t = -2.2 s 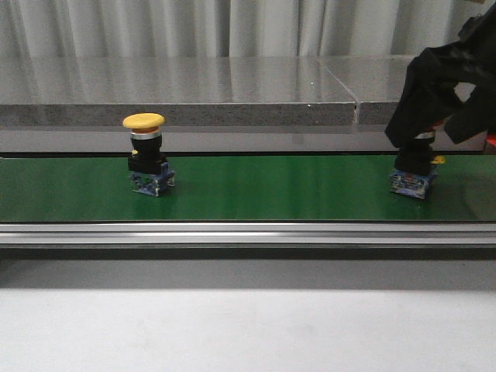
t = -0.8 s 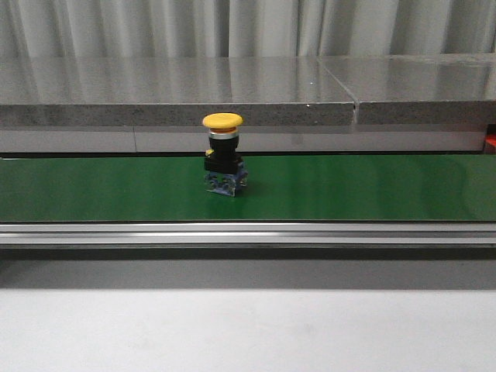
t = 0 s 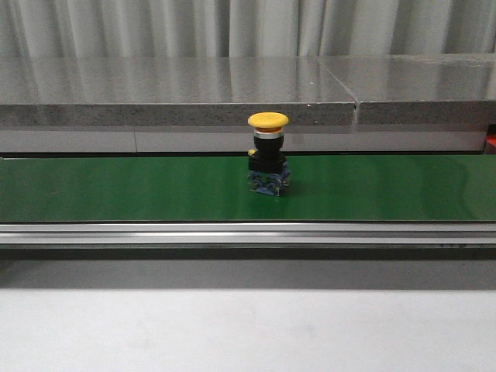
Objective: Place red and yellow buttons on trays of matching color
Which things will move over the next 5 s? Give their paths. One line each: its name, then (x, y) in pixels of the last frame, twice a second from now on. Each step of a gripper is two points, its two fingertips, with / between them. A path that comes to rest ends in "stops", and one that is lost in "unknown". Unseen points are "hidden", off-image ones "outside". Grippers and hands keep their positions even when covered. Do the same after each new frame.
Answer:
yellow push button: (269, 154) (299, 154) (328, 153) (357, 153) (386, 153) (415, 153) (445, 153) (471, 151) hidden hidden hidden
robot's right gripper: outside outside outside outside outside outside (468, 129)/outside (467, 147)/outside outside outside outside

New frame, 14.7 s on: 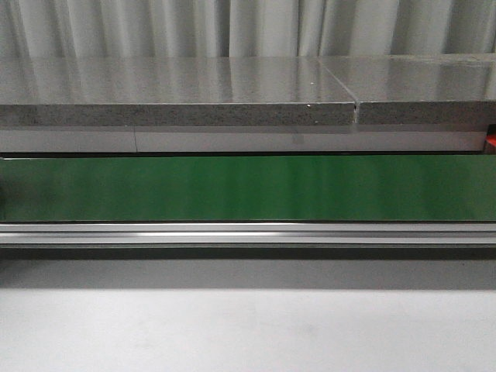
red push button: hidden (3, 156) (22, 154) (47, 153) (73, 153) (104, 153) (133, 153) (156, 153) (183, 153) (206, 153) (231, 153)

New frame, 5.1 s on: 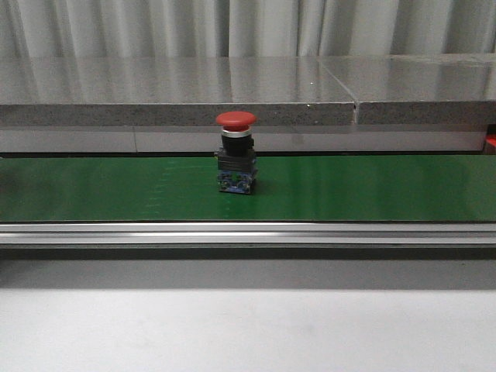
red push button: (236, 153) (265, 153) (293, 152) (321, 152) (349, 152) (377, 151) (406, 151) (435, 151) (458, 151) hidden hidden
yellow push button: hidden (1, 161) (12, 155) (35, 155) (62, 155) (88, 154) (115, 154) (143, 154) (171, 154) (201, 154) (229, 153)
robot's right gripper: outside outside outside outside outside outside outside (452, 119)/outside (450, 137)/(479, 138) outside outside

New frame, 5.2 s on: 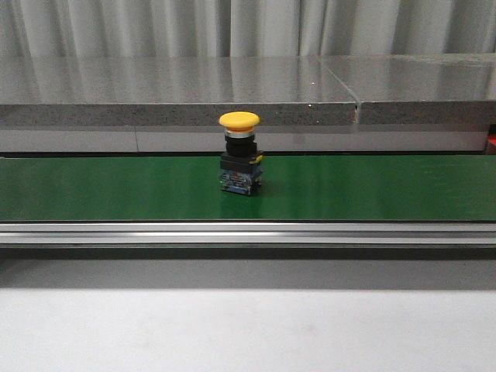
yellow push button: (240, 153) (270, 153) (298, 153) (327, 153) (353, 153) (377, 152) (407, 152) (437, 152) hidden hidden hidden
robot's right gripper: outside outside outside outside outside outside outside outside (463, 139)/outside (482, 154)/outside outside

